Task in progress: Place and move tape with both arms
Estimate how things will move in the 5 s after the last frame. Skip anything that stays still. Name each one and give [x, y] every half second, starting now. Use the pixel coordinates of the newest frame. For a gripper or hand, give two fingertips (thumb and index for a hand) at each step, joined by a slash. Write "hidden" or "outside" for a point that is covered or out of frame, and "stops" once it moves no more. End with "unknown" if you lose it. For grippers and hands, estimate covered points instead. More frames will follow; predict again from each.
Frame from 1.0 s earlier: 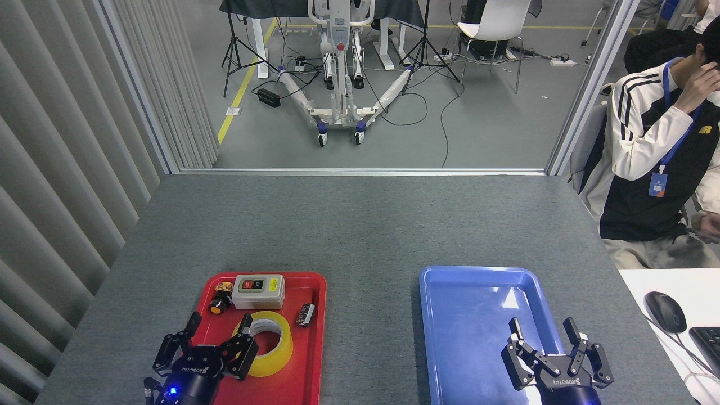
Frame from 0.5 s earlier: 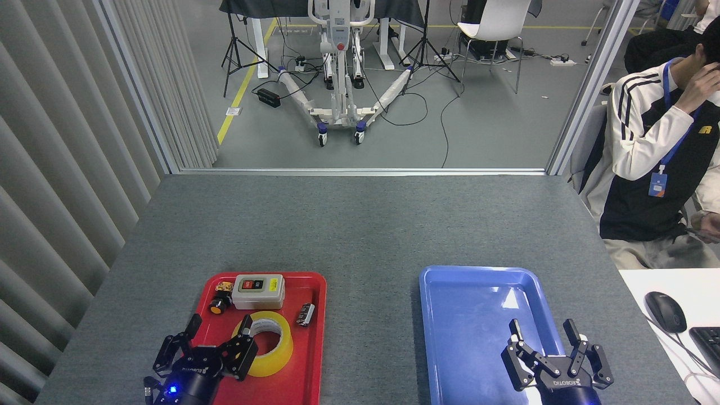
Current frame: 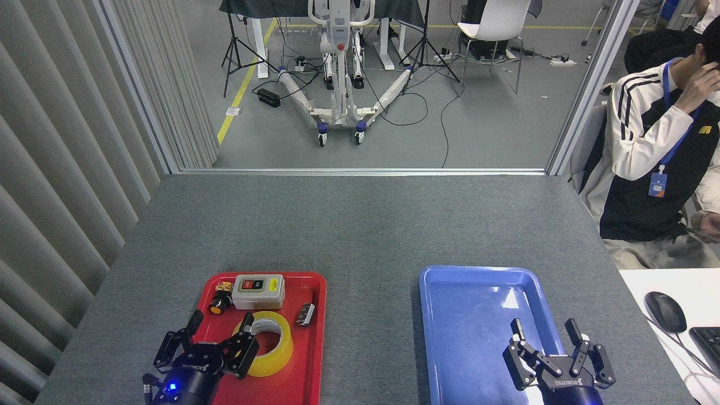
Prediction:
yellow tape roll: [262, 343] [262, 343] [262, 343] [262, 343] [282, 327] [333, 307] [371, 327] [396, 348] [406, 356] [422, 355] [501, 341]
robot's left gripper: [201, 310]/[248, 311] [219, 321]/[261, 327] [220, 317]/[260, 326] [229, 328]/[253, 332] [268, 322]/[268, 322] [322, 294]/[322, 294] [350, 309]/[350, 309] [379, 328]/[379, 328] [387, 334]/[387, 334] [363, 317]/[378, 331] [304, 289]/[318, 297]
robot's right gripper: [566, 319]/[515, 320] [570, 319]/[519, 319] [570, 319]/[519, 320] [569, 320]/[518, 320] [566, 320]/[516, 321] [522, 319]/[480, 346] [478, 342]/[444, 387] [430, 350]/[400, 397] [386, 376]/[382, 382] [392, 373]/[392, 373] [474, 328]/[474, 328]

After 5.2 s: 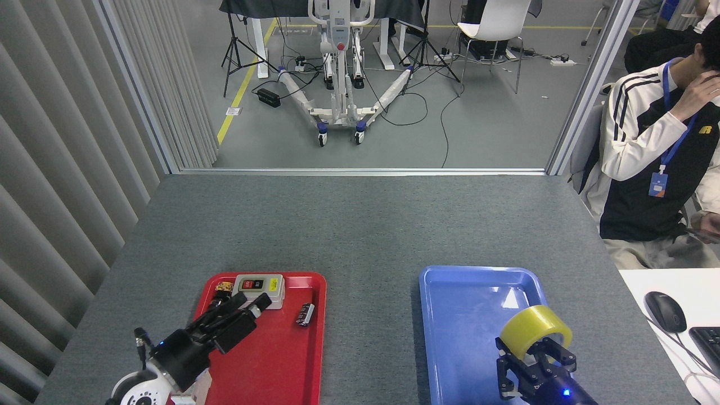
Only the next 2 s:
human hand on the left: [706, 75]/[719, 72] [709, 77]/[719, 74] [672, 157]/[670, 165] outside outside
robot's left gripper: [249, 295]/[270, 297] [184, 285]/[224, 282] [161, 271]/[204, 271] [150, 268]/[193, 268] [143, 271]/[186, 269]
robot's right gripper: [503, 337]/[503, 337] [551, 338]/[509, 346] [547, 335]/[501, 341] [584, 289]/[531, 289] [575, 301]/[523, 299]

